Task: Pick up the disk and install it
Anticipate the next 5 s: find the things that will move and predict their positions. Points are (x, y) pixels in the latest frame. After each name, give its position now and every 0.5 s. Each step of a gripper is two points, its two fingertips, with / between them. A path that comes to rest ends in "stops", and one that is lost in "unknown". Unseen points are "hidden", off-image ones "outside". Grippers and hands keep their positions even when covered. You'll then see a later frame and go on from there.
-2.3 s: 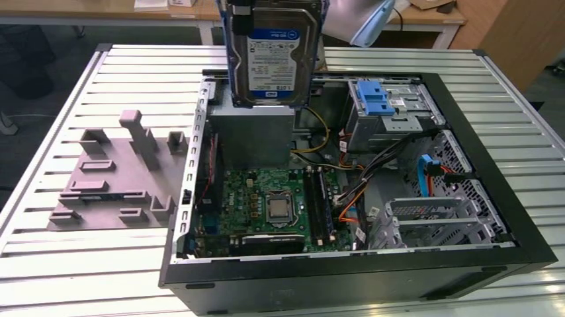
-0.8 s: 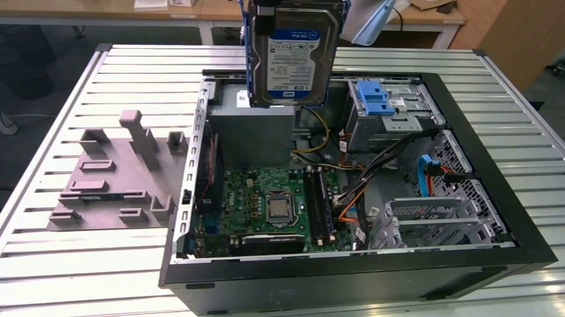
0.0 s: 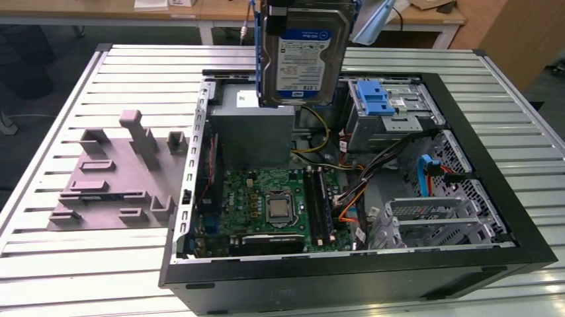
hard disk in blue caddy: (303, 52) (305, 52) (308, 53) (310, 53) (311, 55) (311, 56) (312, 58) (312, 60) stops
black Robotiq gripper: (276, 33)/(276, 24) (279, 33)/(279, 24) (282, 33)/(281, 24) (284, 34)/(283, 25) (285, 36)/(284, 27) (285, 38)/(284, 29) (285, 40)/(284, 31) (286, 42)/(285, 33) stops

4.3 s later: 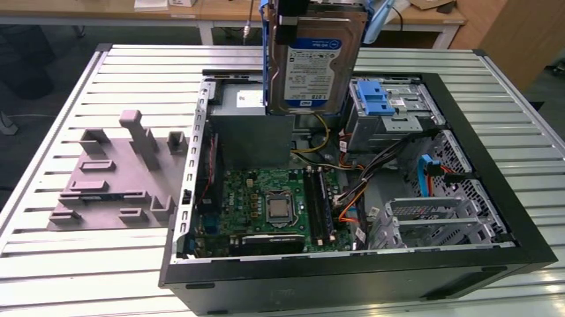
hard disk in blue caddy: (313, 61) (313, 62) (314, 64) (314, 65) (314, 65) (314, 67) (315, 69) (316, 72) (316, 74) (317, 77) (321, 80)
black Robotiq gripper: (286, 43)/(285, 34) (286, 45)/(285, 36) (286, 46)/(285, 37) (286, 47)/(286, 38) (287, 48)/(286, 39) (287, 49)/(286, 40) (287, 52)/(287, 43) (288, 54)/(287, 45) (288, 57)/(287, 48) (289, 60)/(288, 50) (293, 64)/(292, 54)

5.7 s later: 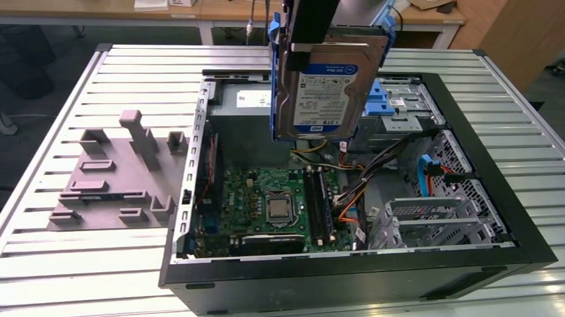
hard disk in blue caddy: (327, 85) (327, 85) (328, 86) (331, 86) (334, 87) (336, 88) (339, 89) (342, 91) (348, 92) (355, 93) (357, 99)
black Robotiq gripper: (298, 70)/(298, 60) (299, 70)/(298, 60) (300, 70)/(299, 60) (303, 71)/(301, 61) (305, 72)/(304, 62) (308, 73)/(306, 63) (311, 74)/(309, 64) (314, 76)/(312, 66) (321, 78)/(319, 68) (328, 79)/(326, 70) (330, 85)/(327, 75)

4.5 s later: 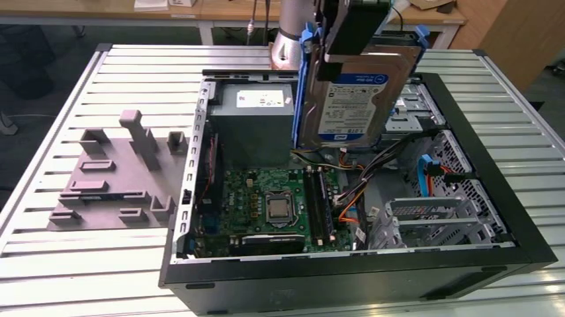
hard disk in blue caddy: (355, 93) (357, 99) (359, 104) (361, 109) (365, 115) (369, 120) (371, 123) (371, 123) (371, 124) (372, 126) (375, 128)
black Robotiq gripper: (328, 79)/(326, 70) (330, 85)/(327, 75) (332, 91)/(329, 80) (333, 96)/(331, 86) (336, 102)/(333, 92) (340, 109)/(337, 98) (341, 111)/(339, 101) (342, 112)/(339, 101) (342, 113)/(339, 102) (342, 116)/(340, 104) (346, 118)/(344, 106)

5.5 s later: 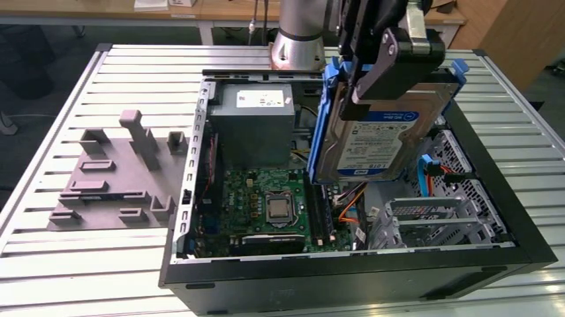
hard disk in blue caddy: (382, 129) (388, 130) (393, 131) (395, 132) (398, 134) (401, 135) (403, 137) (407, 141) (412, 144) (418, 146) (422, 148)
black Robotiq gripper: (354, 119)/(350, 107) (361, 119)/(357, 108) (366, 120)/(362, 109) (369, 122)/(365, 111) (372, 124)/(368, 112) (375, 125)/(370, 114) (378, 128)/(373, 116) (382, 133)/(377, 121) (387, 136)/(383, 124) (395, 138)/(390, 126) (399, 139)/(395, 127)

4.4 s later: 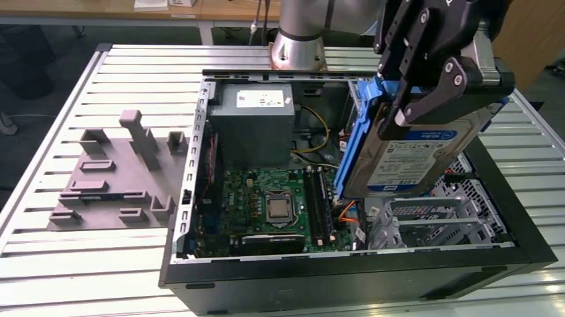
hard disk in blue caddy: (418, 146) (421, 147) (424, 149) (427, 150) (433, 152) (441, 155) (451, 157) (454, 158) (461, 160) (468, 161) (474, 163)
black Robotiq gripper: (394, 138)/(389, 126) (398, 139)/(394, 127) (402, 140)/(397, 128) (404, 142)/(399, 129) (411, 145)/(406, 133) (421, 149)/(416, 137) (435, 152)/(429, 139) (438, 153)/(432, 141) (447, 155)/(441, 143) (455, 157)/(449, 144) (462, 158)/(456, 146)

